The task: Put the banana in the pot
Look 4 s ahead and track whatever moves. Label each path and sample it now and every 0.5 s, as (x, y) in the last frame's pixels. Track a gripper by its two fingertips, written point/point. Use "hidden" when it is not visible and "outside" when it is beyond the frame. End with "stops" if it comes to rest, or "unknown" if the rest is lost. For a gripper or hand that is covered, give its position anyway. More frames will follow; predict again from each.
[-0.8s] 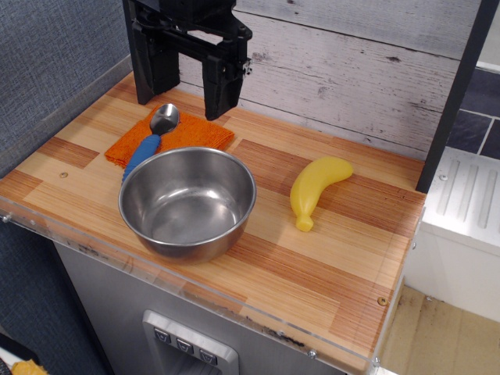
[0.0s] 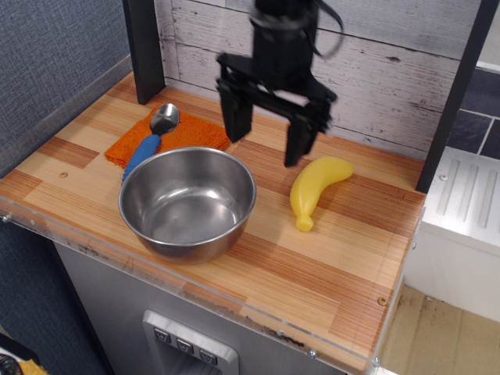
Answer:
yellow toy banana: (315, 186) (315, 186) (313, 185) (313, 172) (280, 124) (224, 129) (189, 184) (192, 212) (190, 211)
black robot gripper: (236, 141)/(293, 165) (277, 171)/(331, 195) (284, 185)/(327, 206) (288, 180)/(323, 197) (250, 135)/(286, 149) (191, 139)/(227, 153) (158, 176)/(194, 191) (150, 148)/(192, 165) (127, 82)/(175, 100)

